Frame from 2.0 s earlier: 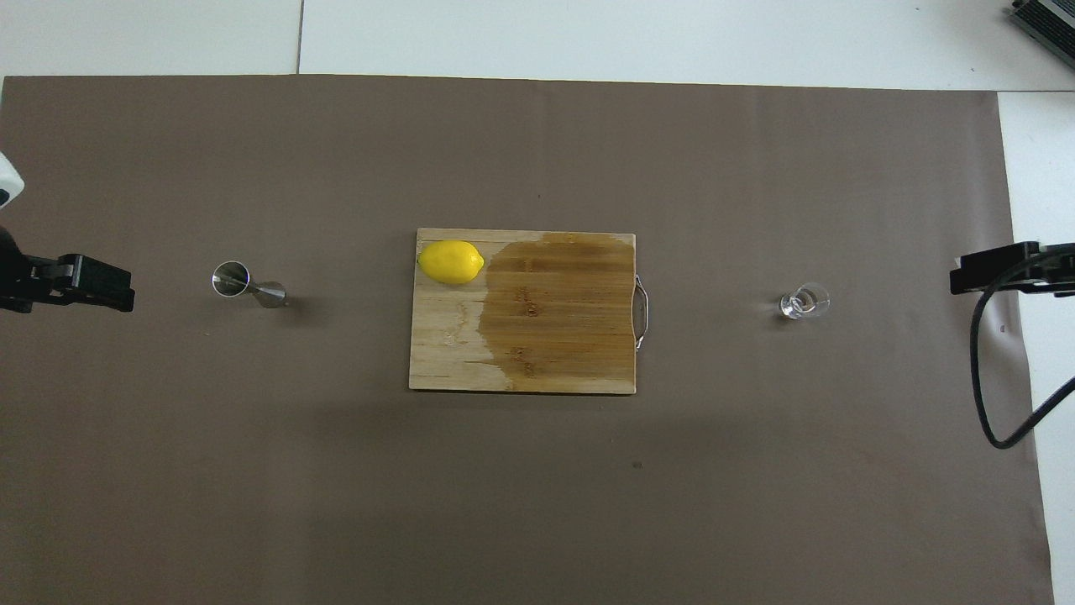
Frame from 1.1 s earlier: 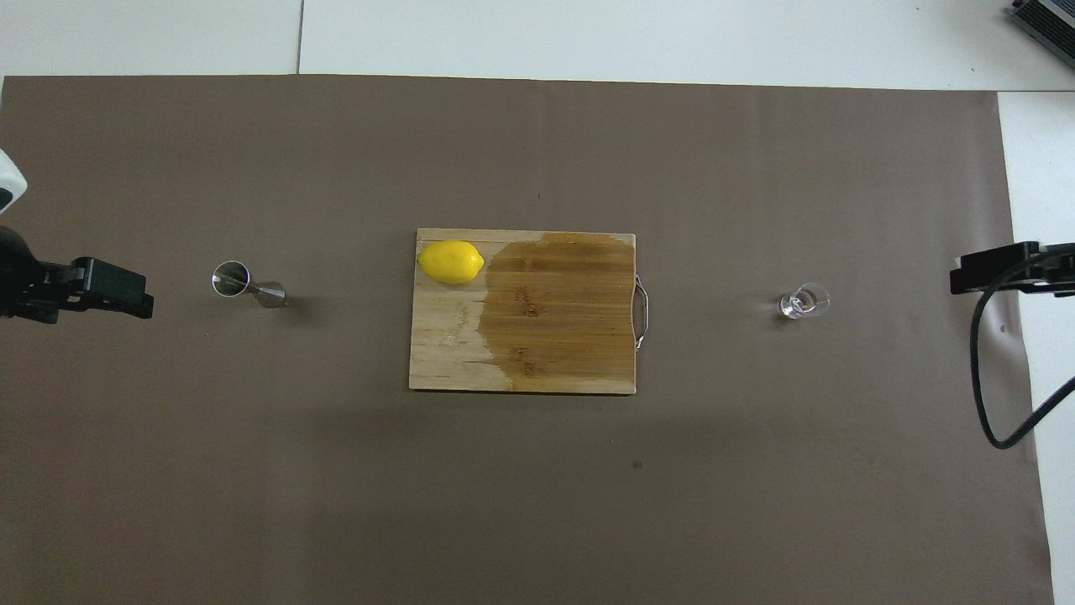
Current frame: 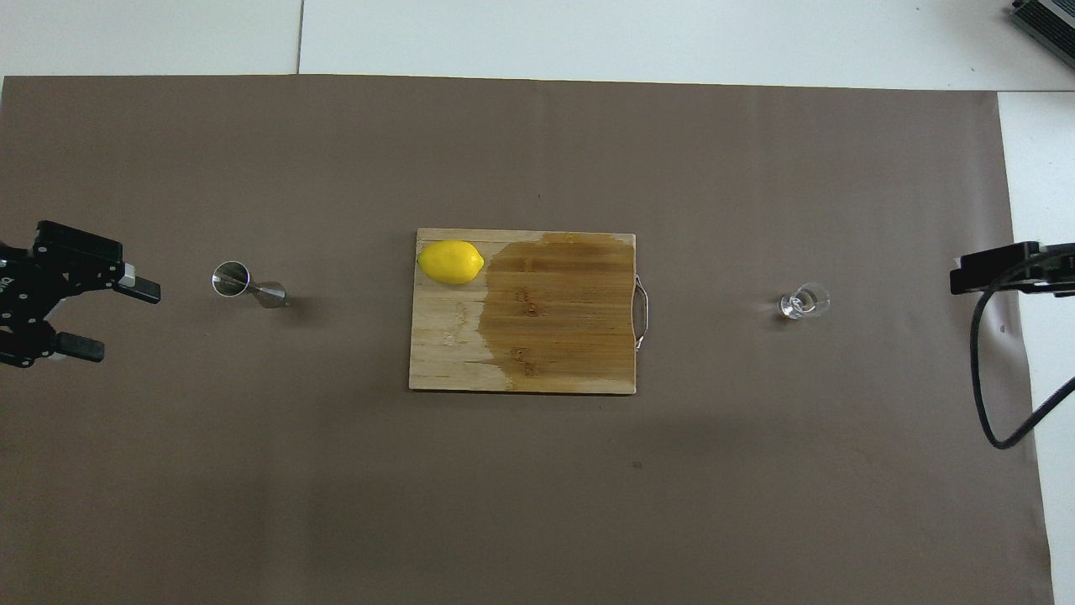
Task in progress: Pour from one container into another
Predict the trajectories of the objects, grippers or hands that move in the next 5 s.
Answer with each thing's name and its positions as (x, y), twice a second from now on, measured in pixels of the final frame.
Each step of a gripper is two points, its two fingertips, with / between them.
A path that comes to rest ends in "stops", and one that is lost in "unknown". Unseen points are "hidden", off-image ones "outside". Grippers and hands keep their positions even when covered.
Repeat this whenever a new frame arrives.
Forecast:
robot's left gripper: (148, 300)/(92, 352) (165, 248)/(138, 326) (157, 224)/(147, 310) (159, 219)/(157, 300) (167, 219)/(168, 294) (199, 223)/(200, 294) (213, 232)/(214, 298) (212, 230)/(214, 294) (225, 237)/(228, 300) (235, 245)/(236, 307) (241, 249)/(241, 310)

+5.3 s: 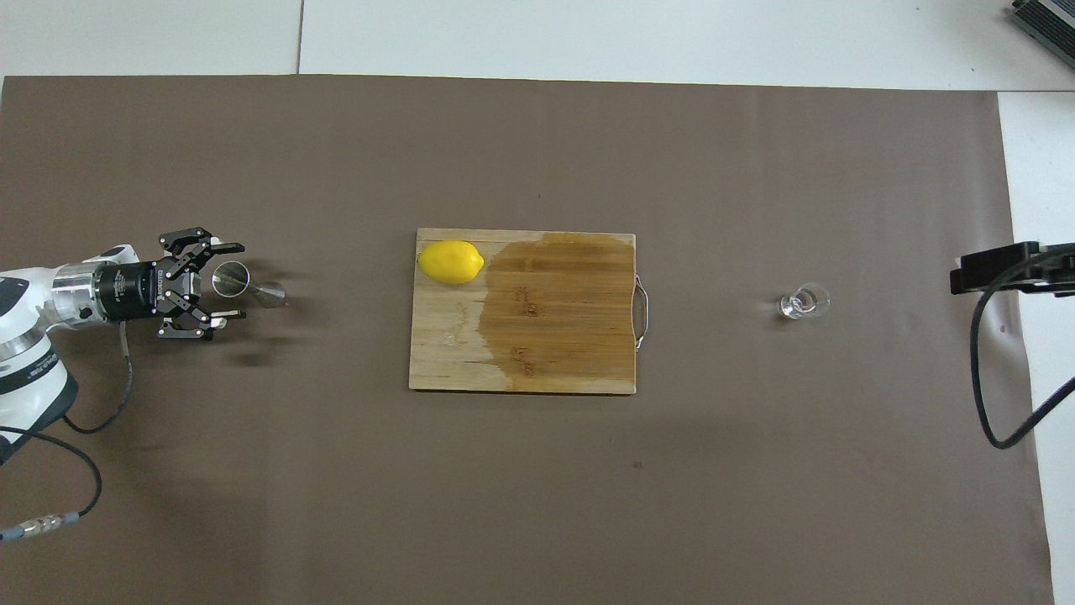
steel jigger: (249, 286) (249, 286) (249, 286) (249, 285) (251, 282) (255, 279) (288, 263) (362, 246) (456, 268) (523, 285) (538, 289)
robot's left gripper: (239, 249)/(240, 310) (230, 246)/(232, 308) (232, 246)/(234, 308) (238, 253)/(240, 300) (243, 261)/(244, 291) (253, 259)/(254, 289) (271, 231)/(273, 264) (362, 219)/(365, 254) (477, 254)/(480, 289) (541, 270)/(546, 304) (538, 275)/(543, 307)

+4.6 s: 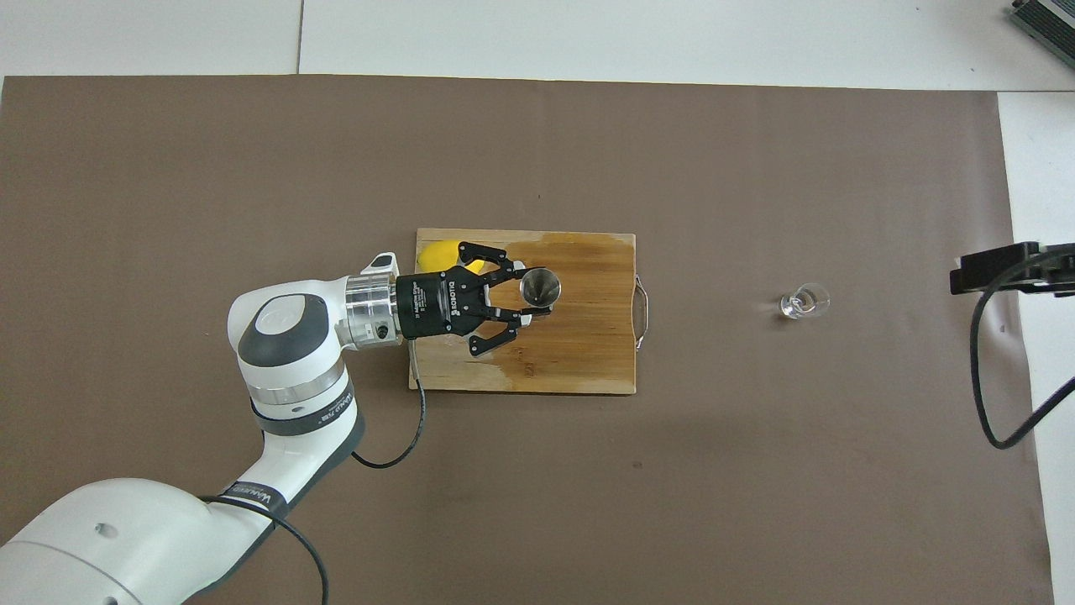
robot's left gripper: (542, 270)/(547, 304) (537, 277)/(543, 309) (534, 280)/(539, 311) (534, 281)/(539, 312) (534, 281)/(539, 313) (525, 268)/(534, 326) (515, 263)/(525, 326) (456, 241)/(458, 307) (389, 219)/(370, 285) (314, 198)/(263, 246) (253, 207)/(179, 216)
robot's right gripper: (1061, 286)/(962, 283) (1061, 286)/(962, 283) (1061, 286)/(962, 283) (1061, 286)/(962, 283) (1061, 286)/(962, 283) (1061, 286)/(963, 283) outside/(997, 282) (1041, 285)/(960, 301) (968, 274)/(930, 321) (899, 269)/(877, 324) (851, 290)/(840, 345)

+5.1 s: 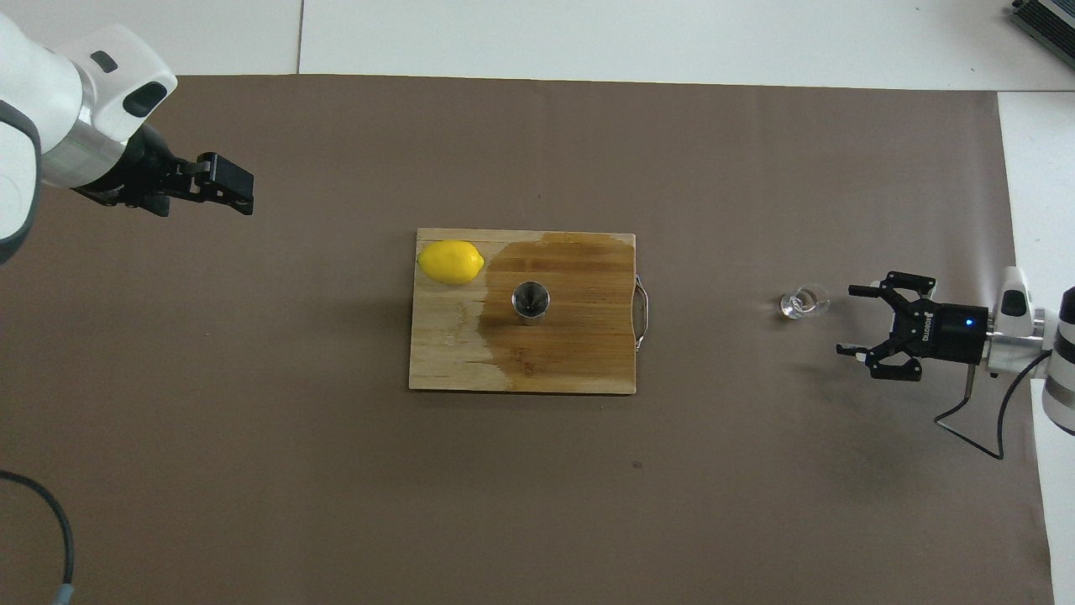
clear shot glass: (805, 302) (805, 302) (805, 302) (805, 302) (805, 302) (805, 302) (805, 302) (805, 301) (818, 289) (740, 253) (654, 254)
robot's left gripper: (245, 205)/(167, 207) (199, 225)/(112, 222) (180, 302)/(93, 301) (154, 318)/(65, 314) (129, 314)/(36, 311) stops
robot's right gripper: (849, 290)/(838, 344) (839, 273)/(825, 327) (824, 278)/(812, 331) (804, 268)/(791, 321) (805, 268)/(791, 320) (806, 272)/(792, 322) (799, 279)/(789, 315) (797, 281)/(789, 308) (805, 250)/(799, 281) (724, 239)/(718, 272) (636, 242)/(629, 276)

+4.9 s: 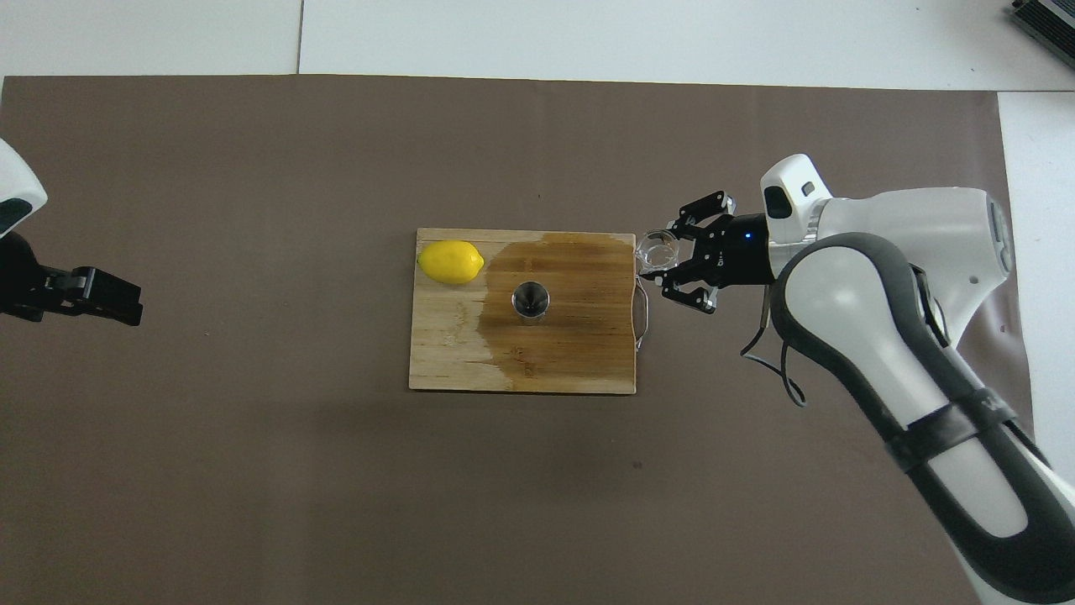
clear shot glass: (658, 252) (617, 265) (589, 272) (576, 271) (560, 278) (555, 292) (560, 297) hidden hidden hidden hidden
robot's left gripper: (131, 314)/(38, 311) (129, 312)/(36, 309) (130, 286)/(38, 285) (124, 277)/(36, 281) stops
robot's right gripper: (644, 240)/(637, 274) (602, 259)/(592, 293) (590, 262)/(579, 295) (572, 255)/(556, 287) (568, 266)/(552, 298) (569, 283)/(553, 315) (579, 274)/(561, 306) (572, 270)/(553, 301) (566, 268)/(547, 299) (560, 276)/(541, 307) (563, 277)/(545, 307)

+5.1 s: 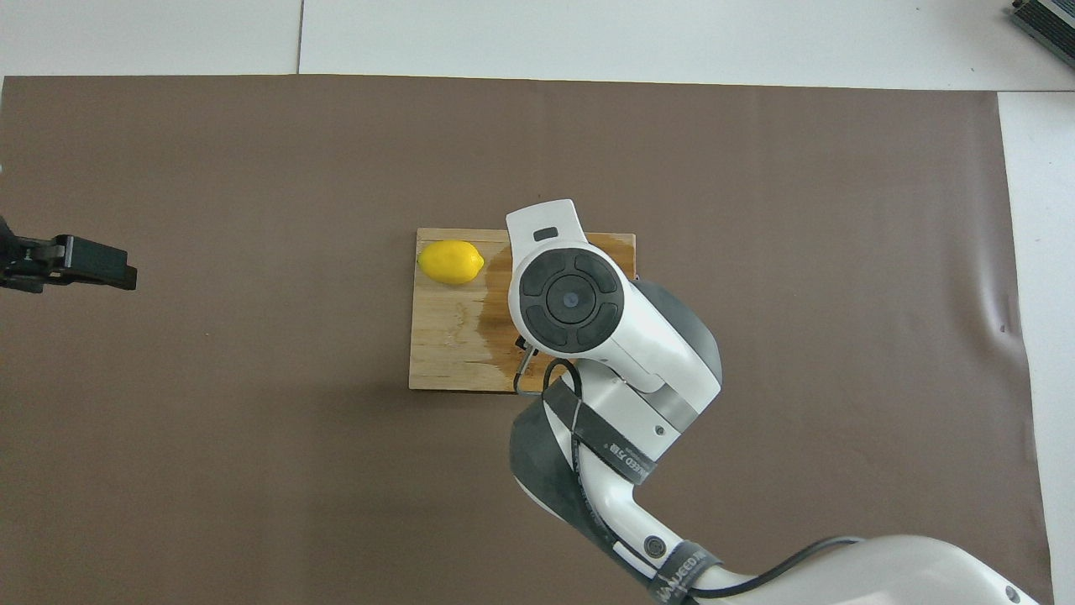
clear shot glass: hidden hidden hidden hidden hidden hidden hidden hidden (532, 289) (603, 249) (674, 212)
robot's right gripper: (563, 277)/(545, 307) (561, 280)/(543, 311) (561, 280)/(543, 311) (561, 280)/(543, 311) (561, 280)/(543, 311) (561, 280)/(543, 311) (561, 281)/(543, 312) (561, 281)/(543, 312) (552, 277)/(534, 309) (593, 238)/(574, 273) (749, 198)/(736, 234)

